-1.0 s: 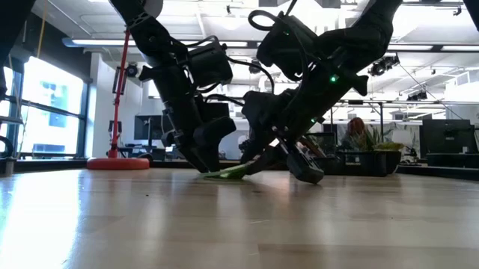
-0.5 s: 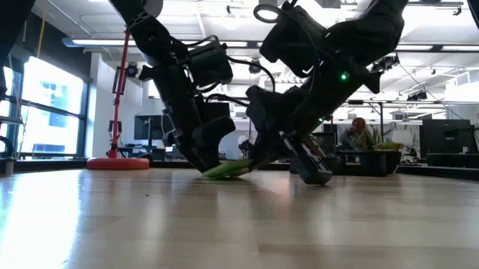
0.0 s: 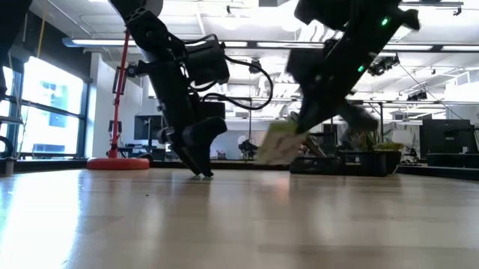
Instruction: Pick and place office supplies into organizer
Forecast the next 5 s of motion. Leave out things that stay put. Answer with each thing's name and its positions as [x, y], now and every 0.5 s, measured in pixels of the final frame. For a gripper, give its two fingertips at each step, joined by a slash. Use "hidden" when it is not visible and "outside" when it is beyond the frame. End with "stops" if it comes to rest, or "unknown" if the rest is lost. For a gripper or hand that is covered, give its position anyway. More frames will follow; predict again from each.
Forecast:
green patterned sticky note pad: [281, 143] [350, 116] [356, 135] [358, 154] [358, 162] [357, 168] stops
robot's left gripper: [198, 172]/[207, 175] [197, 169]/[206, 172] [201, 169]/[209, 170] [203, 166]/[211, 167] [203, 166]/[211, 167] [203, 166]/[211, 167] [203, 166]/[211, 167] [232, 128]/[239, 124] [245, 36]/[247, 26] [184, 14]/[184, 13] [129, 16]/[128, 16]
robot's right gripper: [294, 133]/[293, 132] [360, 104]/[360, 104] [364, 121]/[364, 120] [367, 145]/[367, 144] [367, 154]/[365, 149] [363, 157]/[362, 152] [371, 153]/[370, 149] [338, 92]/[339, 92] [339, 48]/[338, 52] [377, 33]/[372, 41] [384, 45]/[377, 52]

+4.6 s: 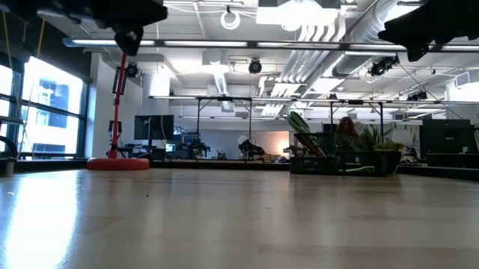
robot's left gripper: [170, 17]/[170, 17] [123, 20]/[123, 20] [110, 22]/[110, 22] [107, 39]/[107, 39] [114, 51]/[114, 51] stops
robot's right gripper: [383, 28]/[377, 36] [384, 52]/[376, 58] [388, 51]/[380, 58] [385, 56]/[377, 61] stops

